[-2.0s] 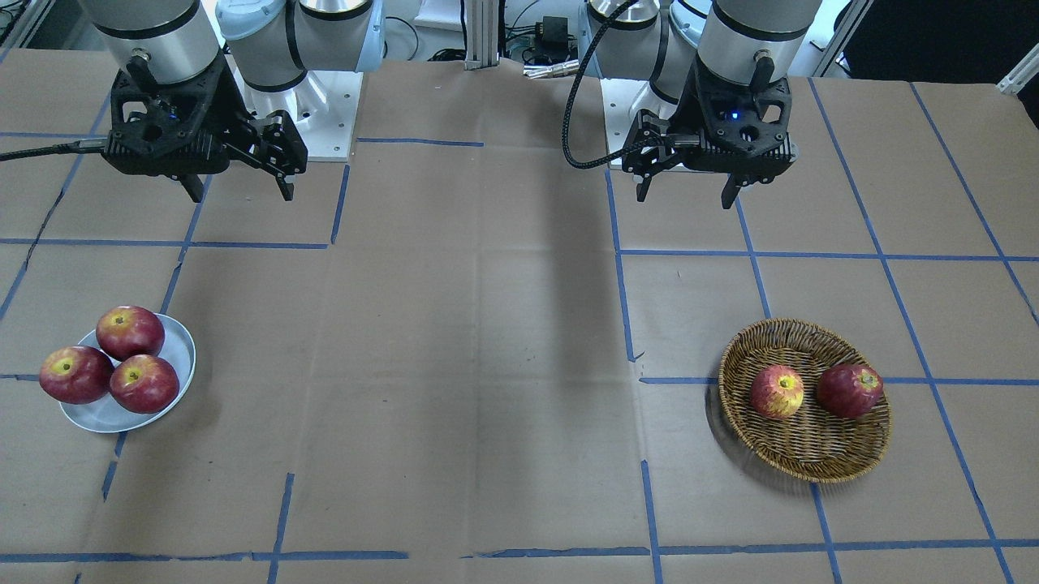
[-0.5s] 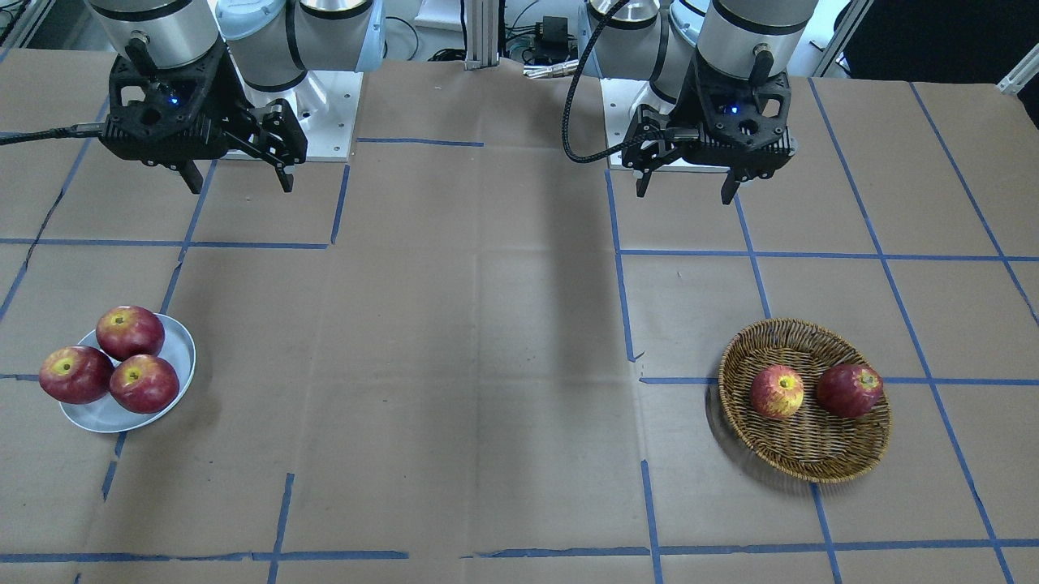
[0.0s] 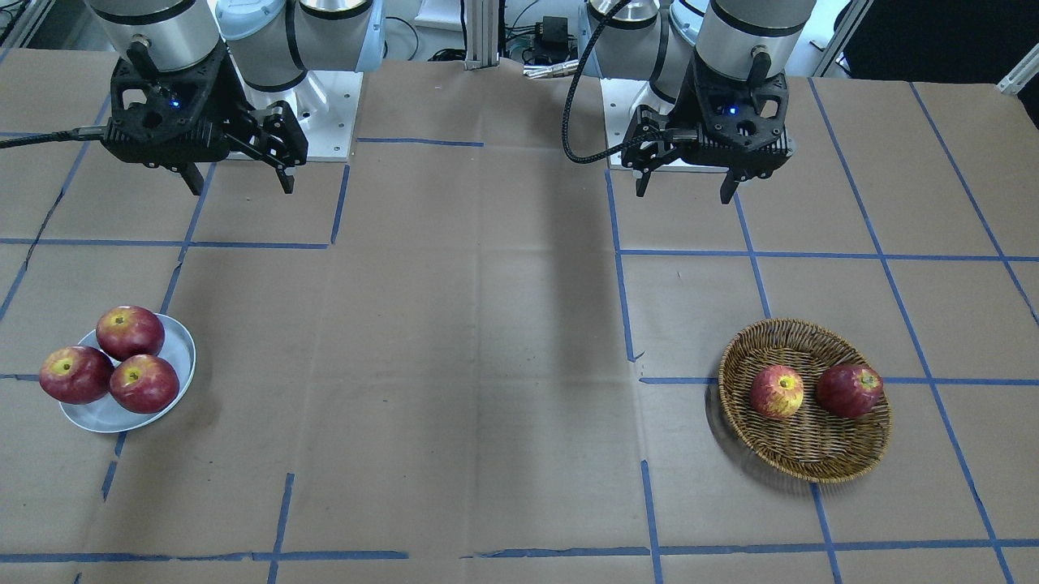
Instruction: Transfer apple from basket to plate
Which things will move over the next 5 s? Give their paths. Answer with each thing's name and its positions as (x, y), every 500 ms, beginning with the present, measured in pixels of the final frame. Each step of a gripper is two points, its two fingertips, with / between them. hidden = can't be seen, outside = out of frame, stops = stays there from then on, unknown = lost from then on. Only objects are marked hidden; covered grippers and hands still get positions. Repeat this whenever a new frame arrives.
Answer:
red-yellow apple: (778, 391) (778, 391) (778, 391) (778, 391) (778, 391) (778, 391) (770, 389) (756, 387) (744, 384) hidden hidden
robot's left gripper: (719, 199)/(642, 193) (727, 211)/(651, 199) (785, 276)/(714, 259) (818, 366)/(753, 348) (811, 396)/(751, 379) (802, 400)/(745, 384) (794, 406)/(744, 392) (785, 403)/(753, 395) (741, 384)/(707, 381) (601, 367)/(566, 367) (506, 367)/(473, 367)

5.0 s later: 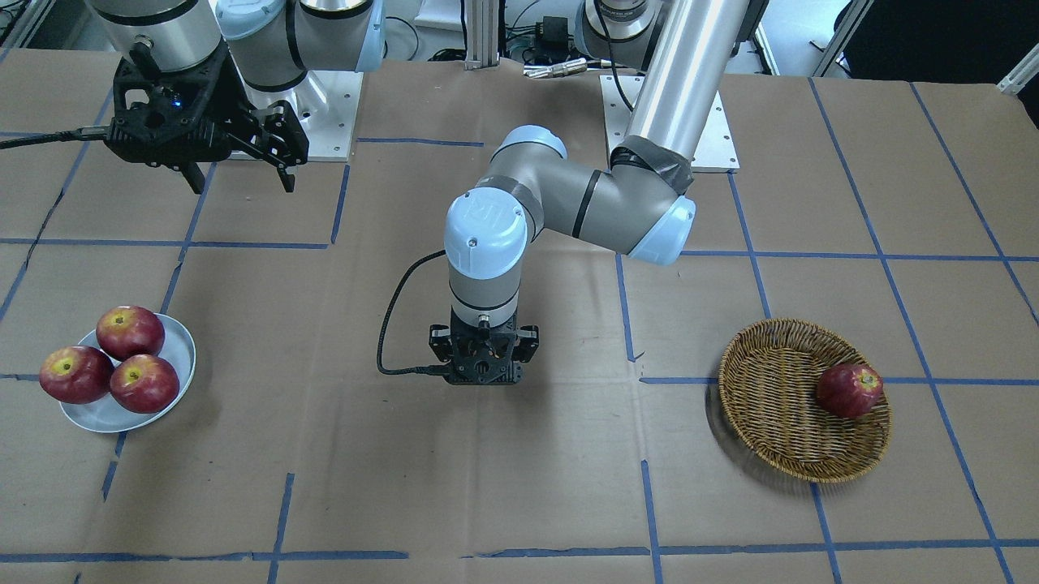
robot's left gripper: (504, 367)/(471, 367) (492, 373)/(460, 372) (490, 376)/(456, 375) (501, 372)/(442, 370) (552, 313)/(482, 309) (687, 231)/(608, 219) (733, 209)/(653, 198) (742, 211)/(662, 201) stops
robot's right gripper: (288, 188)/(206, 189) (289, 187)/(207, 189) (289, 187)/(207, 189) (289, 187)/(207, 189) (289, 188)/(208, 190) (307, 195)/(227, 194) (404, 225)/(331, 222) (471, 268)/(403, 264) (493, 325)/(429, 320) (495, 361)/(435, 356) (498, 372)/(440, 368)

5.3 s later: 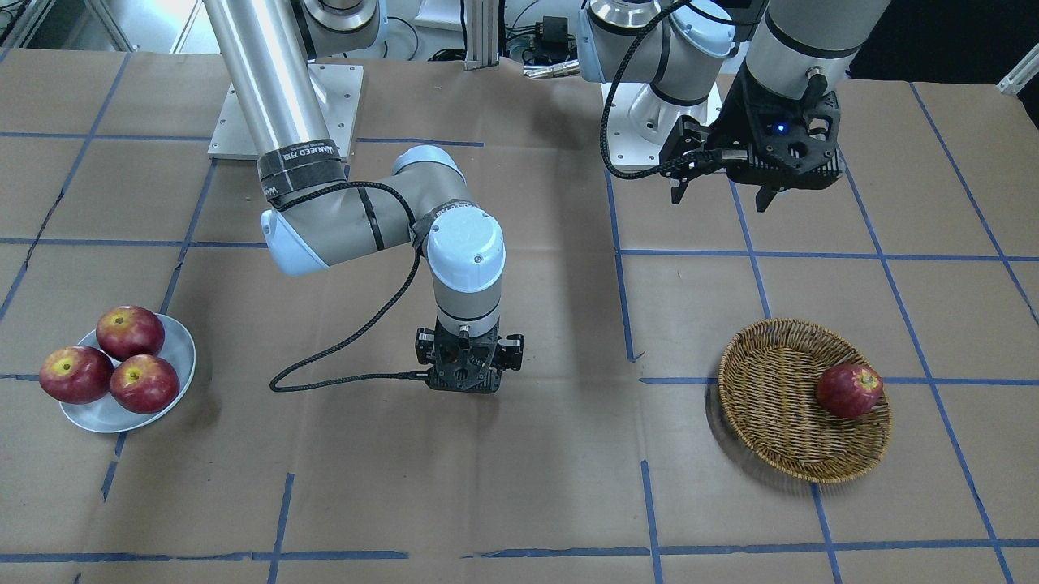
red-yellow apple: hidden hidden hidden (216, 320) (141, 329) (74, 338) (80, 343) (85, 344) (90, 344) stops
robot's right gripper: (497, 372)/(442, 368) (483, 374)/(450, 372) (428, 351)/(390, 349) (245, 320)/(203, 322) (115, 307)/(72, 312) (104, 341)/(62, 346) (108, 346)/(68, 352) (117, 350)/(77, 356) (113, 339)/(39, 348) (126, 287)/(43, 293) (239, 231)/(159, 227)

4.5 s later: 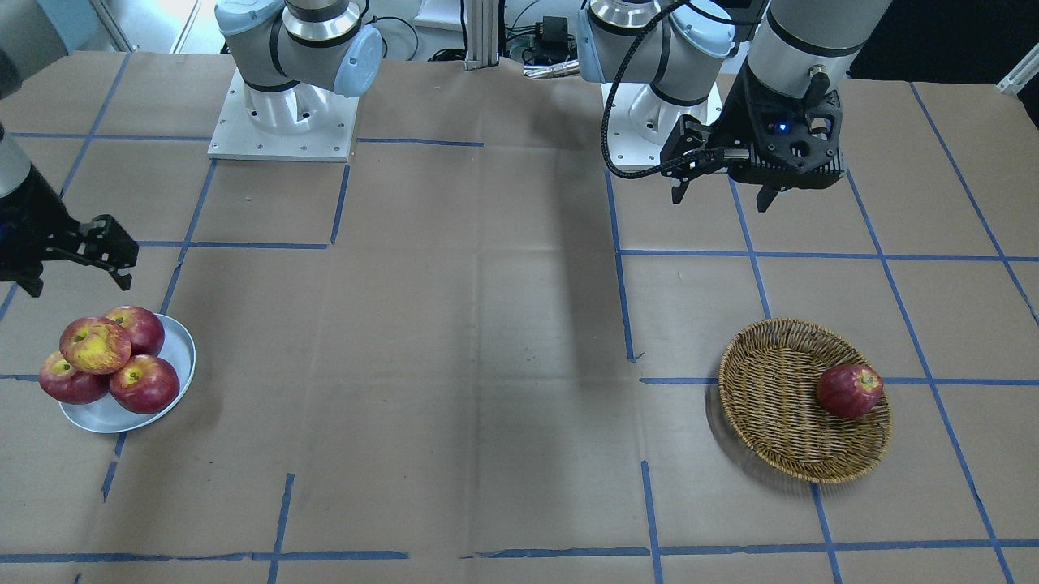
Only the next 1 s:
robot's right gripper: (126, 287)/(43, 293) (239, 231)/(159, 227) (287, 209)/(206, 204)

